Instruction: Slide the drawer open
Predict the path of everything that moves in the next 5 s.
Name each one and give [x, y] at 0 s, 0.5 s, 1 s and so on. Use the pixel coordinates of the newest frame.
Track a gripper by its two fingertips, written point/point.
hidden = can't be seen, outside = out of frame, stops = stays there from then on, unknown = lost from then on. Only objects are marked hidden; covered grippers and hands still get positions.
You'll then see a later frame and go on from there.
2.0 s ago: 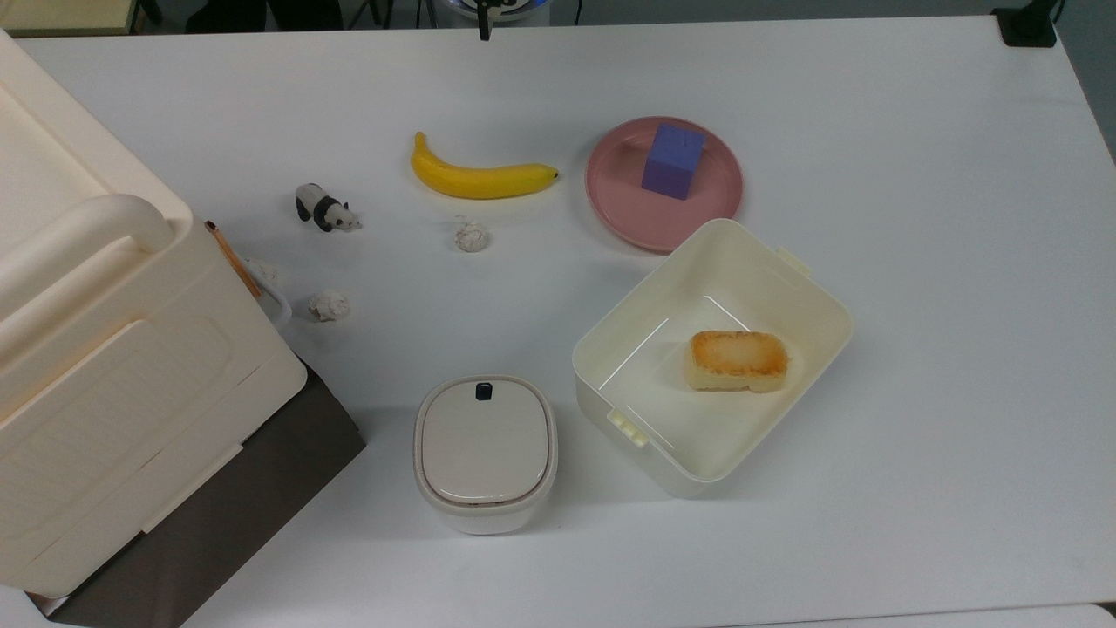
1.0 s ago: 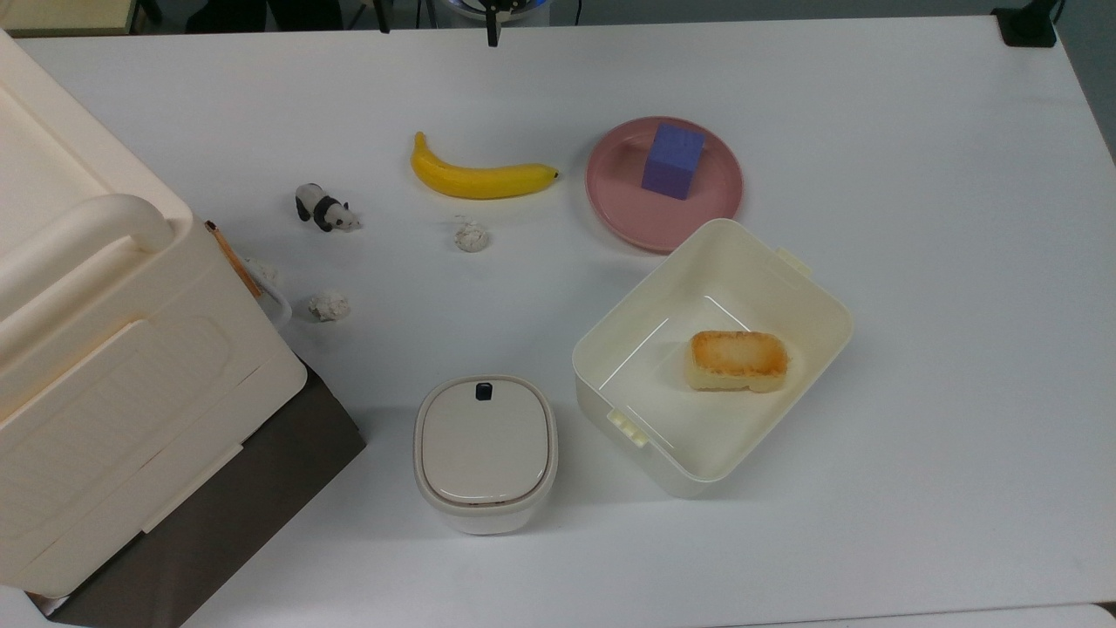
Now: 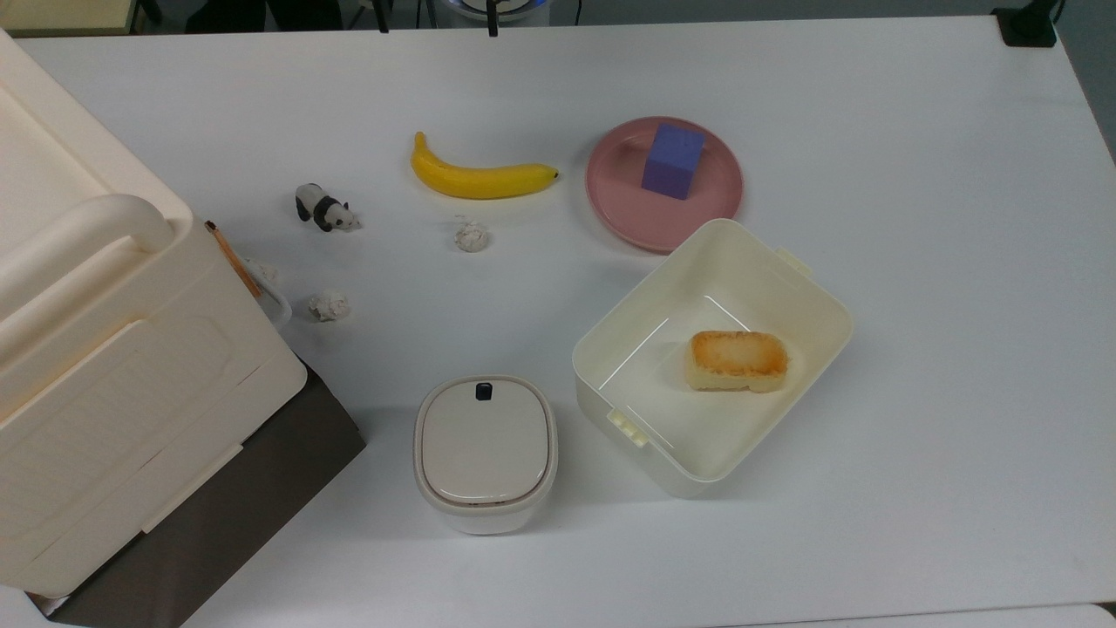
wooden drawer with white handle: [134, 328] [134, 328] [134, 328] [134, 328] [134, 328] [134, 328] [135, 327] [144, 322] [169, 310] [194, 299] [210, 292]
gripper: [391, 23]/[489, 28] [359, 24]/[458, 23] [295, 42]/[389, 16] [251, 144]/[339, 113] [234, 218]/[317, 188] [233, 250]/[315, 221] [232, 261]/[311, 232] [256, 268]/[333, 241] [284, 248]/[359, 219] [313, 234]/[386, 203] [331, 230]/[403, 197]

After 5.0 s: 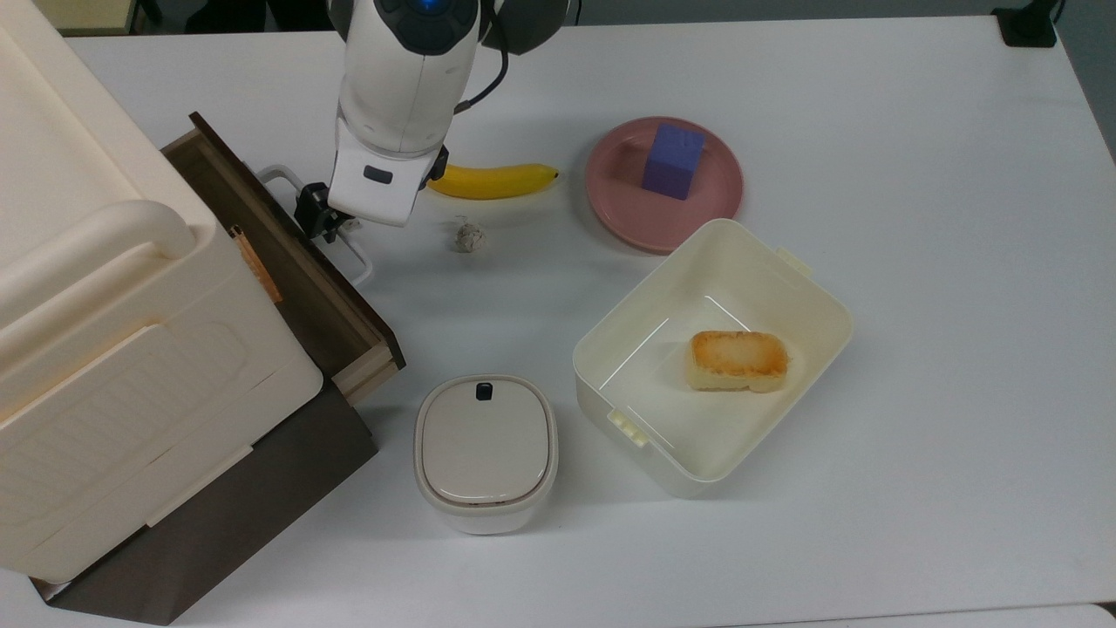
gripper: [332, 229]/[404, 197] [335, 229]/[407, 197] [335, 229]/[407, 197] [335, 229]/[407, 197] [343, 228]/[416, 198] [344, 228]/[417, 198] [344, 228]/[416, 197] [346, 227]/[414, 191] [347, 226]/[421, 197] [346, 221]/[427, 208] [346, 221]/[428, 211]

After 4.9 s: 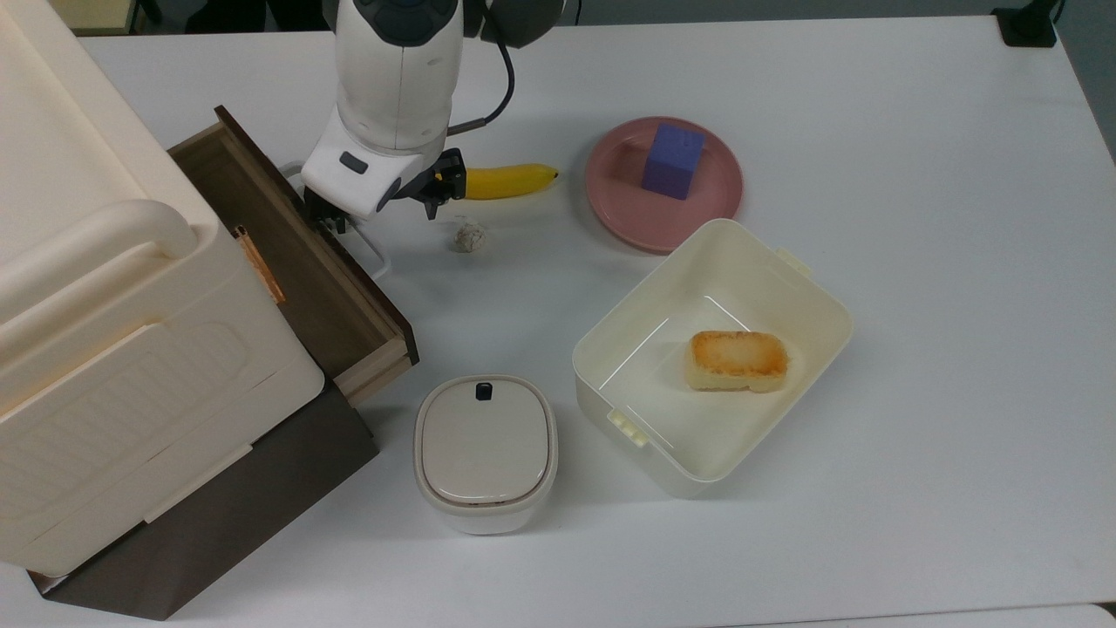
wooden drawer with white handle: [228, 284] [236, 281] [241, 279] [250, 276] [259, 271] [274, 265] stops
gripper: [346, 221]/[427, 210] [352, 221]/[434, 212] [360, 221]/[442, 213] [373, 217]/[454, 208] [379, 214]/[459, 205] [393, 206]/[472, 195] [397, 203]/[477, 193] [376, 191]/[463, 185] [390, 162]/[481, 163] [382, 94]/[476, 110] [367, 22]/[462, 41]

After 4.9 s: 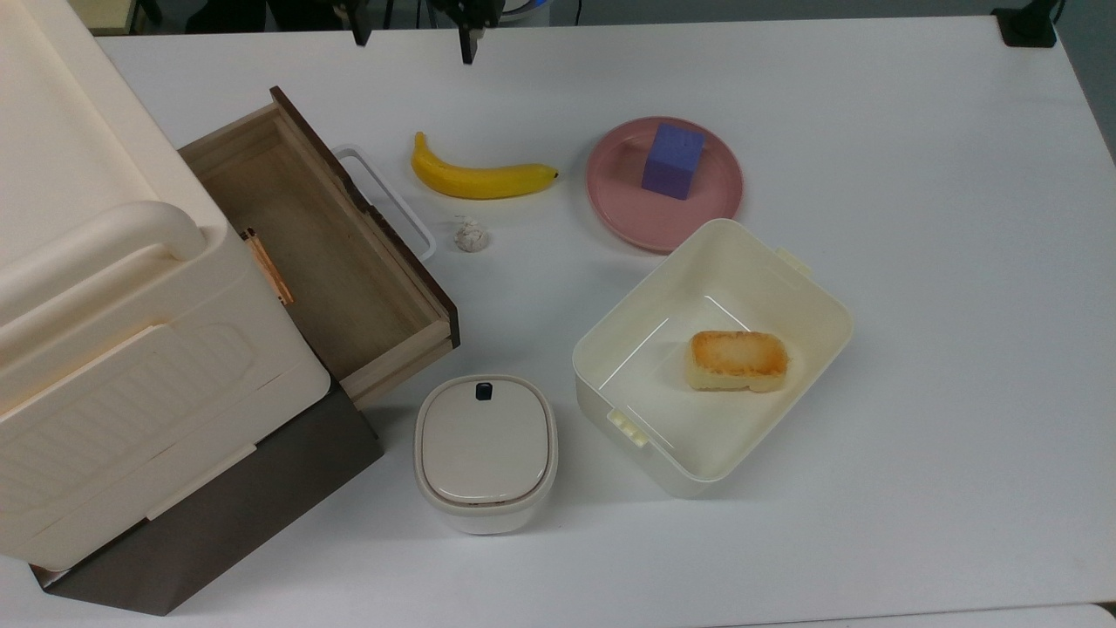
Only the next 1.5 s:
gripper: [370, 38]/[466, 55] outside/[419, 2] outside outside/[401, 2]

